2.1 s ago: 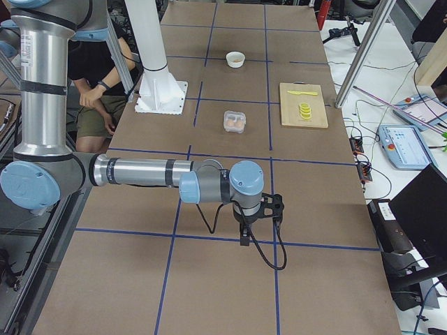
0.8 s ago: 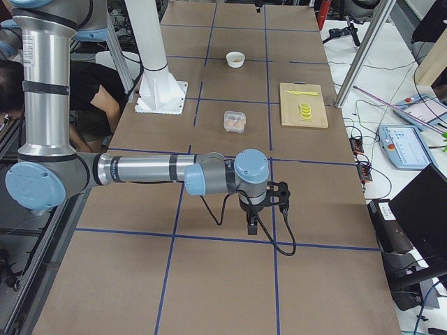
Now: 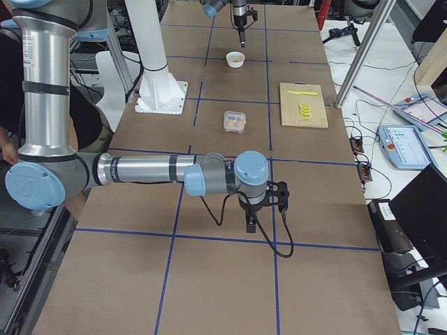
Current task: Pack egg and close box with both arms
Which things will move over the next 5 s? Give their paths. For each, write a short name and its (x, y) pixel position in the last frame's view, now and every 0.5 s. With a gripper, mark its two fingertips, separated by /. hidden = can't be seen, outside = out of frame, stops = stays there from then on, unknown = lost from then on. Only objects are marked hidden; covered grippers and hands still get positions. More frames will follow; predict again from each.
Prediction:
brown egg: (236, 61) (236, 61) (236, 61) (236, 61) (236, 61) (236, 61) (236, 59) (237, 54) (242, 59) (240, 80) (237, 101)
left gripper: (243, 47)/(243, 44) (241, 53)/(241, 50) (238, 59)/(238, 56) (237, 62)/(237, 59) (237, 62)/(237, 59) (238, 62)/(238, 59) (238, 60)/(238, 57) (238, 56)/(238, 52) (243, 62)/(243, 58) (241, 82)/(241, 79) (238, 103)/(238, 99)

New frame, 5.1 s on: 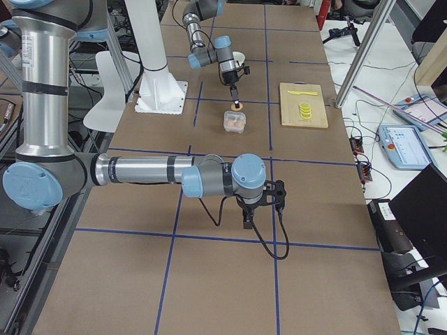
brown egg: (237, 107) (238, 112) (239, 117) hidden hidden hidden (240, 118) (241, 118) (241, 118) hidden hidden
left gripper: (237, 108)/(237, 105) (239, 106)/(239, 102) (241, 104)/(241, 100) (246, 85)/(245, 81) (255, 60)/(254, 57) (268, 37)/(268, 33) (271, 26)/(270, 23) (269, 21)/(269, 18) (266, 18)/(265, 15) outside outside
right gripper: (248, 229)/(247, 221) (250, 223)/(249, 215) (251, 218)/(251, 210) (252, 186)/(252, 179) (246, 155)/(246, 149) (233, 141)/(233, 135) (232, 126)/(232, 121) (236, 112)/(236, 107) (244, 100)/(244, 95) (257, 144)/(257, 138) (264, 189)/(264, 182)

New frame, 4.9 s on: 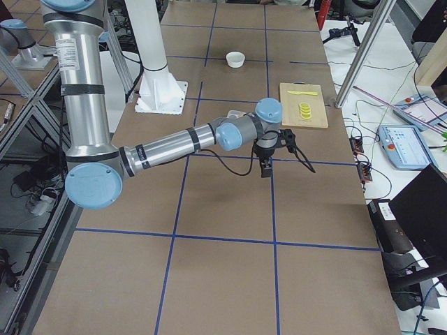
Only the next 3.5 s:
right gripper: (266, 177)/(265, 170) (260, 218)/(260, 210) (256, 245)/(255, 236) stops

